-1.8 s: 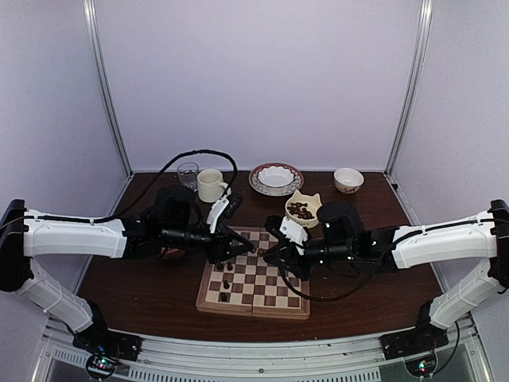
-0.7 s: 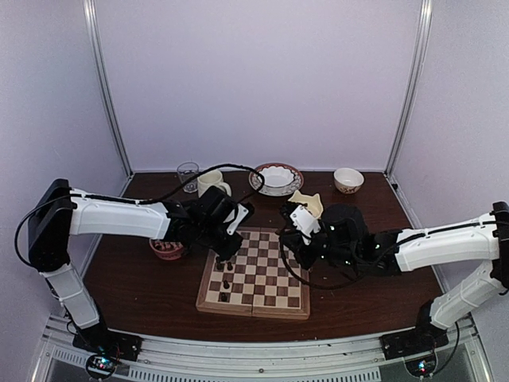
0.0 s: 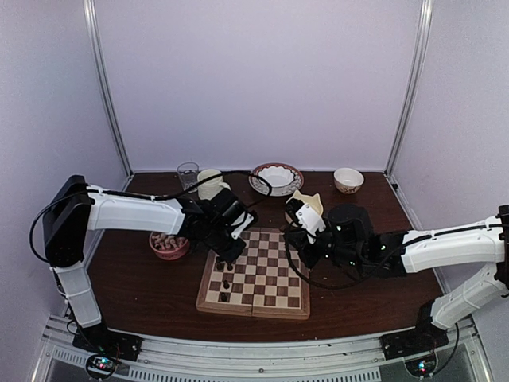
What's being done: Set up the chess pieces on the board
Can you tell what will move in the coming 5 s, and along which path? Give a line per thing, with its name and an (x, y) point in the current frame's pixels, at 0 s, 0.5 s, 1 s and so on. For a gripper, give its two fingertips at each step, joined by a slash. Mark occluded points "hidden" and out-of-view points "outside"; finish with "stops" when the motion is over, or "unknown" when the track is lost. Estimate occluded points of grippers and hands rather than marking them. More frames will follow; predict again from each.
dark chess bishop: (283, 231) (283, 231) (283, 231) (283, 231) (283, 231) (287, 228) (297, 222) hidden hidden hidden hidden
robot's left gripper: (236, 251)/(239, 253) (234, 253)/(236, 255) (233, 253)/(237, 256) (233, 252)/(237, 256) (233, 249)/(239, 254) (234, 235)/(242, 243) (237, 244)/(244, 252) (235, 248)/(242, 256) (234, 249)/(239, 256) (233, 250)/(239, 257) (232, 252)/(235, 256)
robot's right gripper: (285, 237)/(288, 233) (285, 237)/(288, 233) (285, 237)/(288, 233) (285, 237)/(288, 233) (285, 237)/(288, 233) (285, 237)/(288, 233) (298, 228)/(301, 225) stops

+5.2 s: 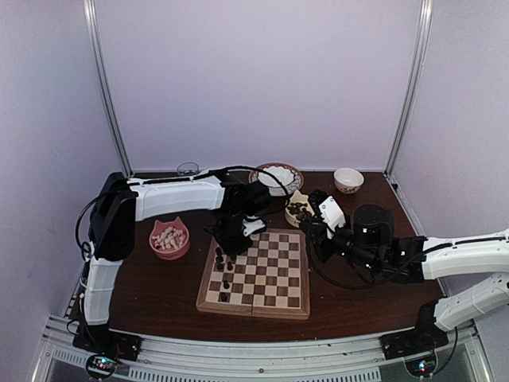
dark chess bishop: hidden hidden hidden (284, 233) (270, 246) (268, 252) stops
robot's left gripper: (231, 253)/(234, 257) (229, 254)/(232, 258) (229, 246)/(235, 255) (227, 225)/(239, 236) (252, 238)/(261, 248) (264, 248)/(270, 255) (270, 250)/(275, 255) (269, 252)/(274, 256) (269, 253)/(271, 255) stops
robot's right gripper: (301, 226)/(304, 223) (301, 226)/(304, 223) (300, 226)/(303, 223) (287, 239)/(290, 236) (271, 252)/(273, 248) (268, 259)/(269, 255) (268, 261)/(270, 257) (271, 257)/(273, 253) (270, 258)/(272, 254) (271, 258)/(274, 252) (271, 257)/(281, 239)

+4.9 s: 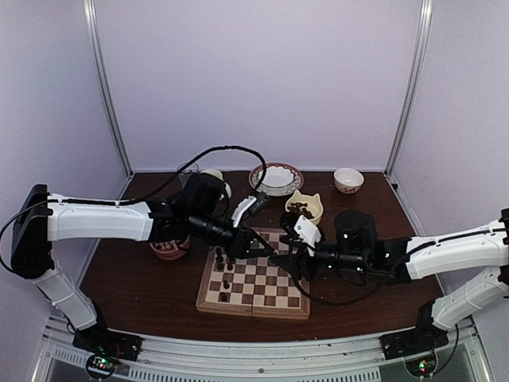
dark chess bishop: (272, 254) (272, 247) (271, 242) (268, 240) (266, 240) (265, 240) hidden hidden hidden (282, 281) (282, 281)
robot's left gripper: (271, 251)/(273, 253) (265, 241)/(266, 243) (267, 240)/(268, 242) (265, 240)/(265, 242) (264, 237)/(264, 239) (263, 235)/(264, 240) (219, 209)/(234, 217) (188, 208)/(209, 216) (189, 210)/(210, 218) (190, 212)/(211, 220) (211, 217)/(229, 227)
robot's right gripper: (270, 259)/(280, 241) (271, 249)/(279, 233) (271, 247)/(277, 234) (267, 244)/(271, 236) (266, 245)/(267, 242) (266, 245)/(267, 242) (256, 230)/(258, 227) (269, 272)/(272, 268) (280, 281)/(282, 278) (276, 285)/(281, 274) (273, 259)/(282, 243)

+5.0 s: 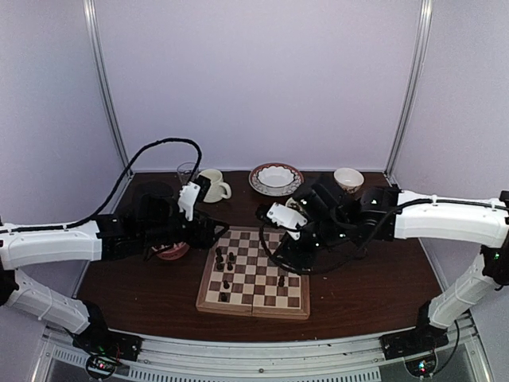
robot's left gripper: (211, 217)/(229, 227) (244, 237)/(259, 252) (259, 254)/(273, 269) (263, 260)/(276, 275) (268, 264)/(280, 279) (277, 268)/(287, 281) (278, 269)/(287, 281) (281, 273)/(287, 283) stops
robot's right gripper: (273, 259)/(282, 243) (284, 241)/(308, 215) (308, 211)/(333, 204) (316, 215)/(338, 214) (317, 223)/(341, 217) (306, 233)/(333, 223) (309, 229)/(337, 219) (312, 228)/(340, 217) (317, 226)/(344, 215) (319, 224)/(346, 213) (320, 224)/(348, 213)

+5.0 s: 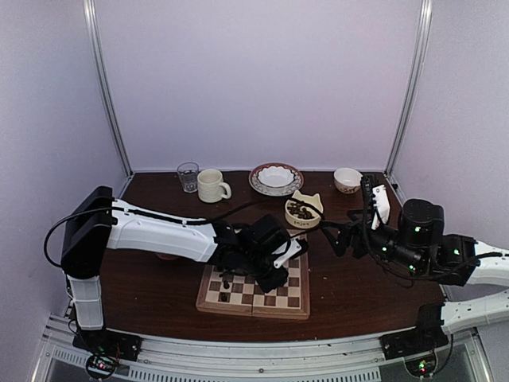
robot's left gripper: (280, 275)/(285, 283) (282, 277)/(284, 281) (275, 262)/(278, 266) (216, 254)/(219, 257) (194, 260)/(197, 263) (206, 270)/(210, 272) (214, 269)/(217, 272) (215, 270)/(220, 272) (213, 269)/(221, 274) (207, 260)/(215, 265) (209, 224)/(220, 228)
robot's right gripper: (320, 224)/(348, 213) (320, 224)/(348, 213) (323, 223)/(351, 213) (321, 226)/(349, 214) (319, 228)/(347, 216) (316, 231)/(345, 218) (317, 230)/(345, 217) (317, 230)/(346, 217) (317, 230)/(346, 217) (316, 229)/(345, 216) (308, 239)/(338, 224)

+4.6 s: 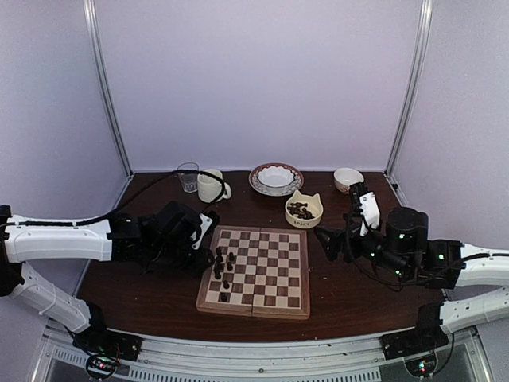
robot's left gripper: (204, 255)/(214, 261) (207, 208)/(220, 212) (201, 209)/(214, 212) (189, 203)/(204, 207) stops
robot's right gripper: (315, 230)/(343, 217) (307, 240)/(337, 225) (300, 238)/(332, 222) (313, 221)/(339, 214) (297, 203)/(311, 201) (293, 196)/(303, 194) (295, 206)/(303, 203) (297, 205)/(306, 203) (300, 207)/(306, 206) (304, 206)/(309, 205) (311, 199)/(315, 199)

